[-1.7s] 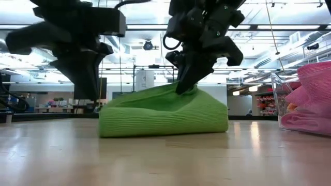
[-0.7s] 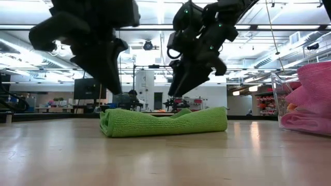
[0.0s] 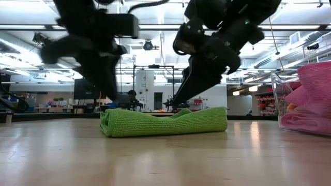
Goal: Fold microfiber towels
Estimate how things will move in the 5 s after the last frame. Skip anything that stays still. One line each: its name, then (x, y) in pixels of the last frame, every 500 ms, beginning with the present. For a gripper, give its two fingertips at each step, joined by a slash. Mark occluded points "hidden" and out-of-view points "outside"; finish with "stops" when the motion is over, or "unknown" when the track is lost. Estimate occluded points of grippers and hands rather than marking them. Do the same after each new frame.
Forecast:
green microfiber towel: (163, 122) (162, 122) (160, 122) (159, 122) (159, 122) (159, 122) (159, 119) (159, 113) (161, 111) (163, 110) (176, 103)
robot's left gripper: (123, 100)/(122, 101) (111, 88)/(110, 89) (118, 86)/(117, 86) (136, 74)/(132, 74) (139, 103)/(120, 112) (140, 122)/(123, 133) (131, 128)/(129, 129) (138, 107)/(137, 107) (144, 102)/(144, 102) (139, 104)/(139, 104) (138, 65)/(136, 62)
robot's right gripper: (178, 102)/(175, 103) (171, 127)/(172, 126) (178, 127)/(167, 123) (174, 98)/(165, 97) (191, 112)/(185, 110) (194, 108)/(187, 106) (185, 90)/(178, 90) (192, 101)/(181, 94) (190, 125)/(179, 105) (197, 127)/(193, 122) (254, 77)/(249, 78)

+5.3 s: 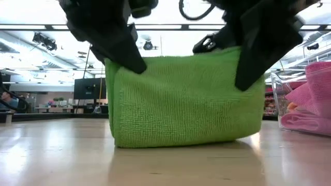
green microfiber towel: (185, 99) (184, 113) (180, 115) (178, 116) (177, 116) (177, 116) (173, 113) (166, 111) (164, 114) (164, 117) (164, 118)
robot's left gripper: (144, 76)/(143, 73) (123, 105)/(121, 103) (122, 108)/(121, 108) (120, 124)/(119, 125) (133, 124)/(132, 124) stops
robot's right gripper: (247, 88)/(244, 89) (219, 102)/(217, 102) (208, 111)/(206, 111) (203, 110)/(201, 110) (201, 103)/(193, 105) (194, 104)/(193, 104) (193, 83)/(191, 83) (175, 91)/(174, 91) (177, 102)/(174, 102) (174, 107)/(169, 105) (171, 86)/(167, 87)

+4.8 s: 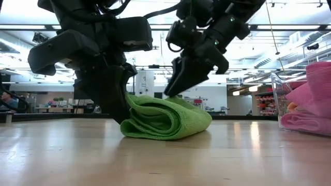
green microfiber towel: (164, 118) (164, 118) (163, 122) (169, 119) (169, 119) (166, 123) (163, 125) stops
robot's left gripper: (133, 123)/(132, 124) (131, 124)/(130, 124) (134, 122)/(134, 122) (132, 103)/(132, 103) (159, 79)/(154, 82) (158, 126)/(155, 130) (152, 130)/(149, 132) (149, 131)/(147, 133) (152, 130)/(150, 132) stops
robot's right gripper: (171, 96)/(167, 95) (173, 82)/(164, 84) (163, 131)/(155, 129) (163, 88)/(156, 90) (174, 93)/(168, 94) (176, 110)/(170, 110) (178, 102)/(172, 102) (218, 108)/(191, 99) (207, 132)/(176, 106) (183, 122)/(161, 98) (182, 134)/(160, 113)

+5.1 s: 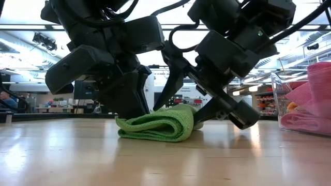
green microfiber towel: (161, 124) (164, 122) (168, 120) (179, 108) (204, 54) (252, 15) (317, 3) hidden (311, 18) (321, 38) hidden
robot's left gripper: (153, 129)/(152, 131) (144, 117)/(143, 118) (117, 99)/(115, 100) (116, 100)/(114, 101) (116, 101)/(113, 102) (122, 97)/(120, 98) (138, 90)/(138, 90) (146, 85)/(146, 84) stops
robot's right gripper: (179, 133)/(158, 112) (173, 128)/(167, 123) (179, 121)/(176, 118) (191, 120)/(187, 117) (218, 57)/(213, 58) (245, 2)/(240, 6) outside outside outside outside outside

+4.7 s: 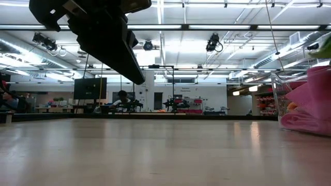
robot's left gripper: (147, 84)/(147, 84) (148, 83)/(147, 83) (148, 84)/(147, 83) (148, 84)/(147, 83) (148, 84)/(147, 83) (149, 82)/(149, 82) (152, 80)/(152, 79) stops

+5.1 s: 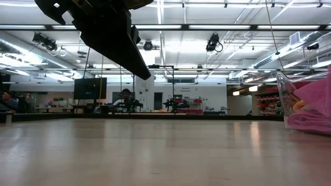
robot's left gripper: (153, 79)/(153, 79) (153, 79)/(153, 79) (153, 79)/(153, 79) (153, 79)/(153, 79) (153, 79)/(153, 79) (153, 79)/(153, 79) (157, 74)/(157, 72) (200, 9)/(200, 6) outside outside outside
robot's right gripper: outside outside outside (257, 25)/(256, 28) (253, 33)/(252, 36) (253, 34)/(252, 36) stops

